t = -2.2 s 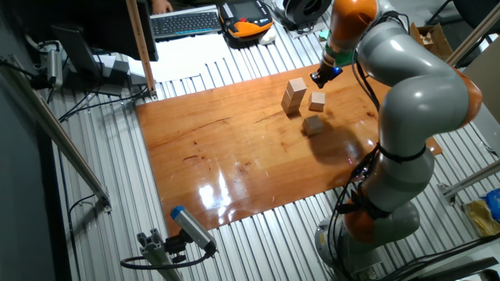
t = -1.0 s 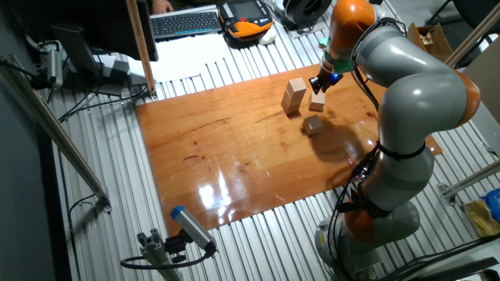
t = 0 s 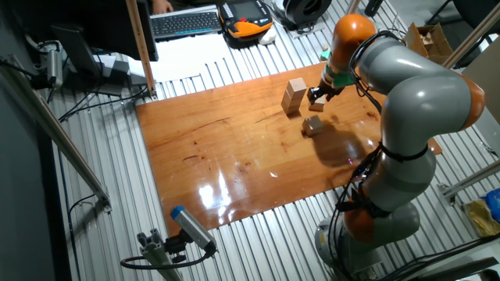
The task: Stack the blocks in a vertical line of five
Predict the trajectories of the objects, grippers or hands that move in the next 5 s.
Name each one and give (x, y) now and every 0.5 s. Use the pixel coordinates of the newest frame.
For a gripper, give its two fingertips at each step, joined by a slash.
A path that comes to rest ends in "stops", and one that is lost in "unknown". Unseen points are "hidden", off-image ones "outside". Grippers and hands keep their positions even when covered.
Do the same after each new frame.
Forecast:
gripper: (311, 102)/(324, 99) (308, 106)/(322, 103) (307, 111)/(320, 107) (310, 115)/(320, 112) stops

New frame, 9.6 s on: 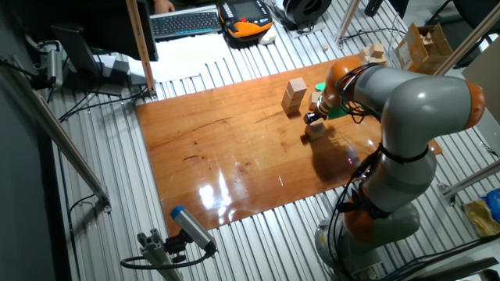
wooden cube block: (316, 130) (316, 130) (316, 130) (316, 130) (316, 130) (317, 129) (319, 124) (321, 116) (320, 110) (315, 109) (314, 108)
gripper: (307, 122)/(321, 118) (307, 123)/(321, 119) (306, 124)/(320, 120) (307, 126)/(321, 121) (308, 126)/(320, 122) (309, 126)/(320, 122) (312, 120)/(323, 116) (314, 113)/(325, 108) (313, 106)/(325, 102) (307, 104)/(320, 100) (304, 104)/(317, 100)

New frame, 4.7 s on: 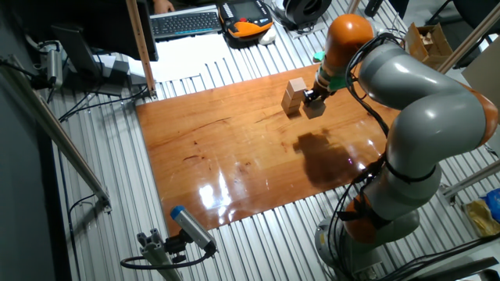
wooden cube block: (314, 108) (313, 108) (313, 108) (312, 108) (312, 108) (313, 108) (313, 108) (313, 107) (312, 103) (312, 98) (310, 94)
gripper: (306, 104)/(319, 100) (305, 104)/(318, 100) (305, 104)/(318, 100) (305, 104)/(318, 100) (305, 104)/(318, 100) (305, 104)/(318, 100) (305, 104)/(318, 100) (305, 104)/(318, 100) (305, 101)/(318, 97) (304, 95)/(317, 91) (301, 90)/(314, 86)

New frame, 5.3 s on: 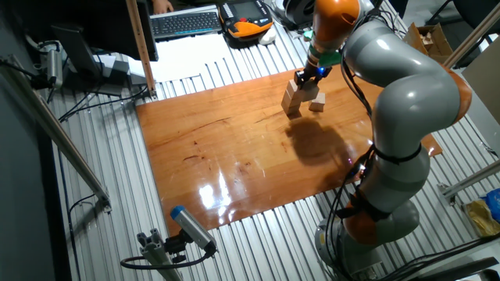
wooden cube block: (309, 91) (308, 91) (308, 91) (308, 90) (308, 90) (307, 87) (306, 84) (304, 80) stops
gripper: (300, 87)/(313, 83) (299, 86)/(312, 83) (299, 86)/(312, 82) (299, 86)/(312, 82) (299, 86)/(312, 83) (299, 83)/(312, 79) (297, 77)/(310, 74) (295, 74)/(308, 70) stops

